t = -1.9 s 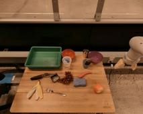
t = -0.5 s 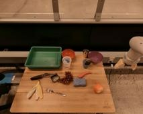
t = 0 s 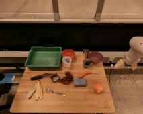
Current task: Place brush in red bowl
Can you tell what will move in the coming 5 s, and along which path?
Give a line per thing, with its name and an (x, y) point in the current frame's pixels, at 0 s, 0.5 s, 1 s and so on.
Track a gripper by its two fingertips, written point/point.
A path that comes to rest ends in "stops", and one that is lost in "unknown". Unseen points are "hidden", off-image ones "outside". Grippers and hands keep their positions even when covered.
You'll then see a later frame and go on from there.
robot's right gripper: (117, 67)/(134, 68) (116, 67)/(133, 68) (103, 66)/(118, 63) (97, 66)/(111, 62) (96, 66)/(110, 62) (86, 63)/(99, 56) (71, 63)/(82, 54) (63, 66)/(73, 56) (63, 66)/(72, 56) (53, 69)/(60, 57) (45, 77)/(51, 64)

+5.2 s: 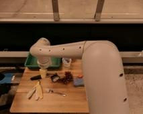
black-handled brush: (45, 77) (45, 77) (45, 77) (45, 77) (45, 80) (45, 80) (44, 79) (43, 72) (45, 59) (51, 47) (50, 47)
robot's right gripper: (45, 77)/(51, 64) (45, 78)/(50, 65) (45, 82)/(51, 71) (46, 84)/(51, 73) (48, 81)/(51, 76) (49, 79)/(50, 78) (49, 78)/(49, 77) (48, 72)/(48, 72) (50, 58)/(50, 57) (55, 46)/(55, 45) (55, 46)/(55, 45)

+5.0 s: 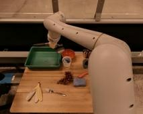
black-handled brush: (50, 47) (54, 45) (58, 43) (61, 42) (62, 41) (65, 41) (67, 42) (67, 44) (65, 47) (64, 49) (63, 49)
robot's right gripper: (55, 46)/(55, 45) (59, 45)/(60, 44) (62, 43)/(62, 42) (64, 41)/(65, 40) (65, 40)/(65, 40) (70, 42)/(70, 41) (71, 42)/(72, 41) (71, 44)/(72, 43) (69, 47)/(69, 47) (67, 49)/(67, 48) (64, 51)/(67, 48)

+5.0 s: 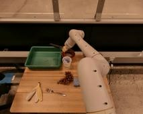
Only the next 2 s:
black-handled brush: (63, 49) (62, 49) (61, 52) stops
robot's right gripper: (64, 51)/(67, 48) (62, 52)/(69, 46) (61, 51)/(68, 45) (61, 47)/(68, 40) (62, 39)/(69, 30)

